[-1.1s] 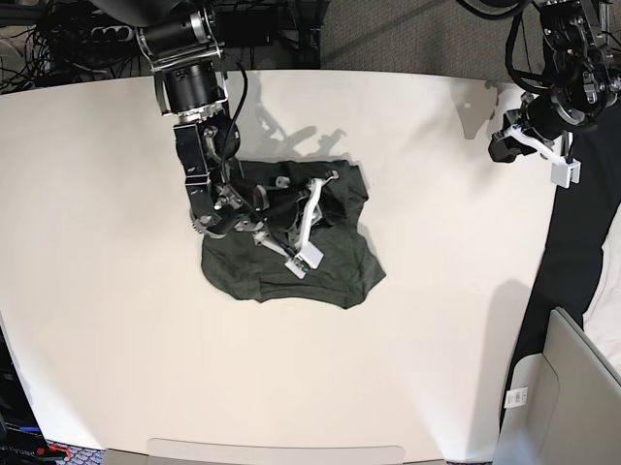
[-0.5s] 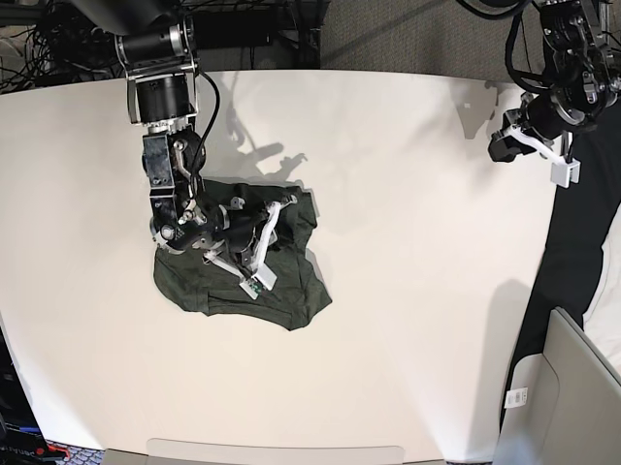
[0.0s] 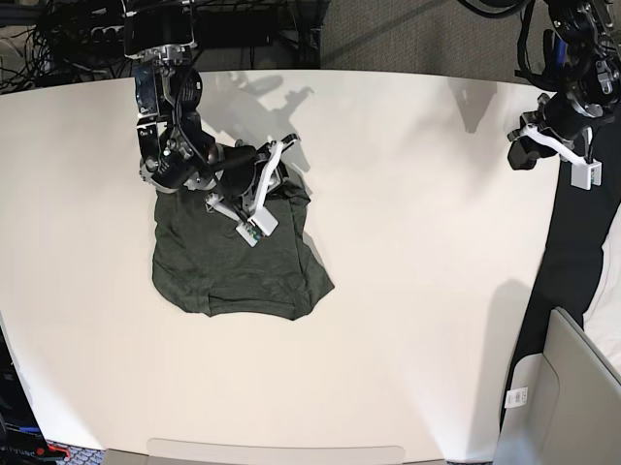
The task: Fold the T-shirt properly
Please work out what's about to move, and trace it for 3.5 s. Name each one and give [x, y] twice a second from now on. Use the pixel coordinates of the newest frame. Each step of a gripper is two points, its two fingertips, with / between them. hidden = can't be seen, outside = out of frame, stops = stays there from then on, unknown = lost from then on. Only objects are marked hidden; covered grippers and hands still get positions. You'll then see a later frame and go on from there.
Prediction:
robot's left gripper: [513, 163]/[513, 163] [544, 125]/[543, 125] [549, 83]/[549, 83] [549, 60]/[549, 60] [513, 25]/[513, 25] [464, 4]/[464, 4] [427, 2]/[427, 2] outside
robot's right gripper: [300, 180]/[296, 183] [282, 129]/[279, 132] [213, 96]/[210, 99] [125, 54]/[122, 55] outside outside outside [242, 16]/[239, 17]

